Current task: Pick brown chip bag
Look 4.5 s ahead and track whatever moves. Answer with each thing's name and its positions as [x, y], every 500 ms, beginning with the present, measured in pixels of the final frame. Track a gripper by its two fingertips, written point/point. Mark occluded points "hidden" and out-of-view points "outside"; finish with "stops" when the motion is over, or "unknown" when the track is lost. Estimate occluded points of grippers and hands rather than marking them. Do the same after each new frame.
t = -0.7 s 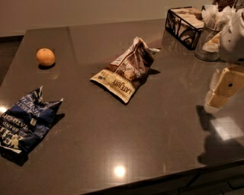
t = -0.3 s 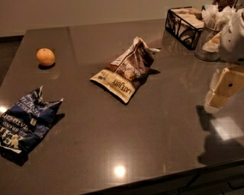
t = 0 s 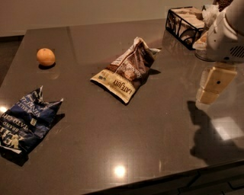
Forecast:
brown chip bag: [127, 70] [127, 70] [127, 70] [127, 70] [127, 70] [127, 70] [127, 70] [124, 71] [122, 72] [124, 65]
robot gripper: [201, 107]/[194, 46] [183, 94]/[172, 41] [166, 82]/[154, 35] [152, 73]/[141, 30] [144, 66]/[136, 28] [143, 68]/[138, 33] [143, 69]/[140, 38] [139, 64]/[138, 48] [138, 60]/[137, 53] [140, 48]/[137, 43]

